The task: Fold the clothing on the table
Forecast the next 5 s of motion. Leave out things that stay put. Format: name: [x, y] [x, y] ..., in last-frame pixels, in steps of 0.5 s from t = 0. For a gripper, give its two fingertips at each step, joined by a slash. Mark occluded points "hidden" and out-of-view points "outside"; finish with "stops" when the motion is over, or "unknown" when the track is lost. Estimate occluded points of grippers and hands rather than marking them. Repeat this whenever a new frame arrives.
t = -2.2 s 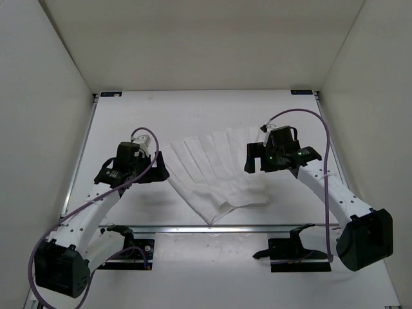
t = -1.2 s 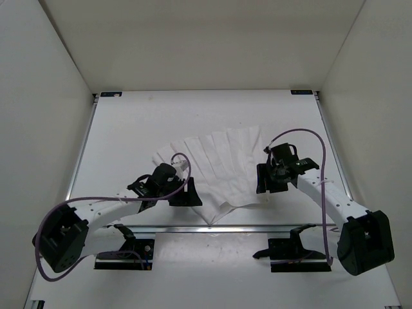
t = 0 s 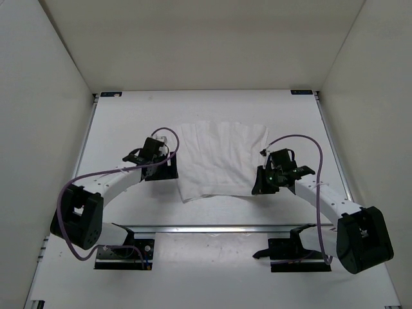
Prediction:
white pleated skirt: [216, 158] [214, 156] [211, 148] [205, 134] [204, 140] [207, 117] [210, 161] [209, 159] [209, 163] [210, 172] [210, 173]
robot's left gripper: [160, 178]/[177, 176] [170, 192]/[184, 191] [184, 187]/[184, 187] [158, 103]/[158, 103] [165, 88]/[165, 88] [168, 131]/[168, 131] [166, 196]/[180, 195] [180, 202]/[188, 202] [180, 190]/[180, 190] [178, 199]/[178, 199] [173, 192]/[173, 192]
robot's right gripper: [253, 192]/[255, 192] [250, 190]/[252, 190] [250, 185]/[252, 185] [258, 123]/[260, 122] [238, 102]/[240, 102] [248, 133]/[249, 133] [251, 190]/[253, 190] [247, 188]/[249, 188] [251, 185]/[253, 185] [258, 201]/[260, 201] [254, 199]/[256, 199]

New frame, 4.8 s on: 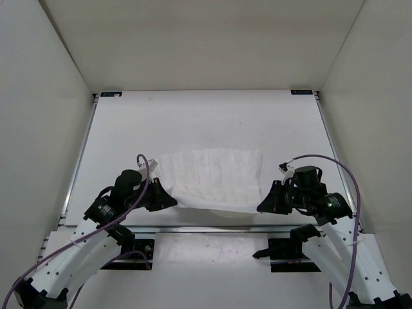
white pleated skirt: [211, 180] [207, 161] [212, 150] [212, 150] [213, 150] [212, 149] [205, 150] [197, 151] [196, 151] [195, 151] [193, 159]
robot's left gripper: [176, 201]/[176, 201] [166, 163]/[169, 160] [162, 145]/[170, 138] [166, 177]/[176, 171] [172, 179]/[182, 172] [183, 171]/[183, 171] [185, 170]/[185, 170] [185, 170]/[185, 170] [175, 179]/[181, 174] [160, 173]/[165, 168] [159, 176]/[165, 172]
robot's right gripper: [258, 208]/[260, 209] [246, 152]/[247, 153] [251, 124]/[268, 131] [260, 138]/[267, 142] [255, 149]/[260, 153] [260, 151]/[262, 152] [215, 138]/[217, 138] [194, 169]/[196, 168] [181, 164]/[187, 160] [195, 142]/[200, 140] [202, 163]/[207, 163]

